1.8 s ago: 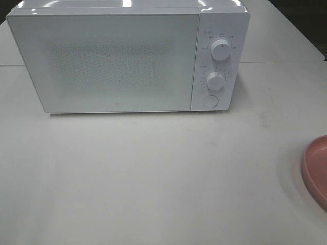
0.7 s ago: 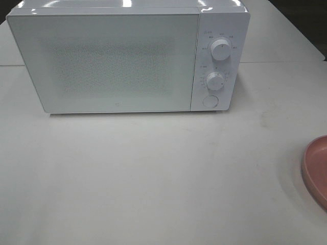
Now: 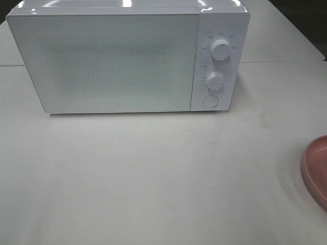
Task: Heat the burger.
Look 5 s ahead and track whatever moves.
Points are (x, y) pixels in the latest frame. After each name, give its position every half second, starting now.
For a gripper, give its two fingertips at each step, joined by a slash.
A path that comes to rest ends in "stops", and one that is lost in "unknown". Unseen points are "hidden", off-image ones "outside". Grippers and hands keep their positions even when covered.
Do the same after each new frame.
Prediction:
black robot gripper: outside (318, 97)/(321, 88) (289, 102)/(294, 93) (260, 114)/(265, 105) (231, 130)/(235, 121) (217, 130)/(225, 112) (209, 133)/(219, 117) (221, 128)/(225, 116) (232, 123)/(231, 115) (229, 121)/(228, 113) (223, 119)/(222, 112)

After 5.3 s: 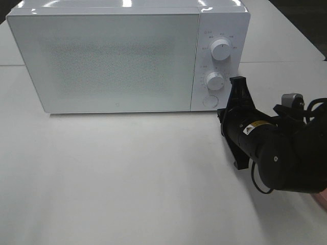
white microwave door: (109, 64) (109, 64) (109, 64) (109, 64) (109, 64) (104, 73) (95, 90) (74, 105) (71, 108) stops
black robot gripper: (220, 117)/(219, 111) (216, 109)/(215, 103) (214, 108)/(213, 102) (211, 106)/(210, 101) (209, 104)/(208, 100) (207, 104)/(206, 99) (207, 104)/(206, 99) (206, 104)/(206, 99) (207, 102)/(206, 97) (208, 103)/(207, 97) (205, 108)/(206, 103)

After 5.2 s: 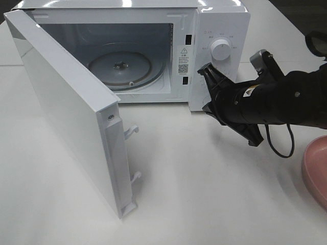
black robot gripper: (204, 110)/(206, 106) (225, 127)/(227, 124) (247, 145)/(249, 141) (271, 156)/(273, 153) (284, 153)/(297, 147) (293, 161)/(315, 153) (294, 181)/(314, 171) (290, 190)/(313, 177) (295, 194)/(314, 182) (306, 194)/(317, 186) (311, 192)/(318, 186)

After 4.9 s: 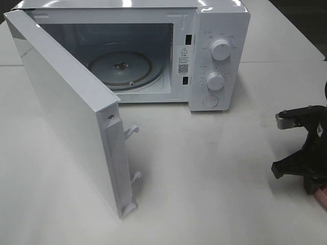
pink plate: (326, 175) (326, 171) (326, 165) (326, 161) hidden (326, 153) (312, 156) (287, 150) (266, 141) (256, 132) (239, 123)
burger: hidden hidden hidden hidden hidden hidden (321, 137) (299, 129) (271, 118) (253, 106) (234, 95)
black robot gripper: (310, 193)/(317, 187) (315, 190)/(321, 184) (321, 190)/(325, 183) (325, 187)/(326, 180) (326, 180)/(326, 173) (326, 176)/(326, 168) (326, 172)/(326, 163) (319, 155)/(319, 145) (306, 138)/(306, 128) (291, 125)/(291, 115) (272, 108)/(272, 99)

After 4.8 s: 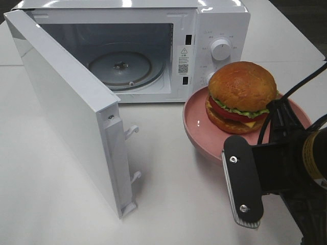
pink plate: (247, 125) (226, 120) (214, 134) (208, 136) (187, 126) (174, 112) (161, 109) (150, 100) (142, 95) (134, 90) (128, 84)
burger: (241, 97) (222, 91) (205, 105) (198, 110) (177, 102) (165, 89) (150, 87) (142, 79) (134, 75) (124, 72) (118, 67)
black robot gripper: (278, 112)/(277, 103) (264, 102)/(263, 93) (258, 110)/(256, 101) (250, 113)/(249, 104) (226, 103)/(224, 93) (209, 91)/(207, 82) (192, 87)/(190, 79) (179, 77)/(178, 68) (169, 70)/(167, 62) (156, 65)/(154, 57) (147, 60)/(145, 53)

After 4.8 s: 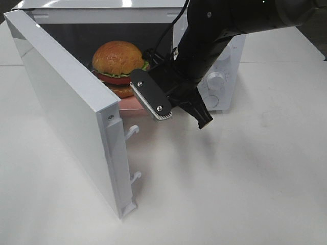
pink plate: (129, 86) (127, 81) (123, 76) (118, 69) stops
burger: (119, 69) (118, 63) (116, 57) (111, 50) stops
black robot gripper: (149, 62)/(147, 54) (143, 58)/(142, 51) (138, 54)/(137, 47) (133, 49)/(132, 42) (130, 51)/(129, 42) (133, 62)/(132, 46) (141, 79)/(140, 54) (153, 87)/(151, 55) (164, 94)/(163, 57) (181, 101)/(185, 66) (208, 119)/(219, 93)

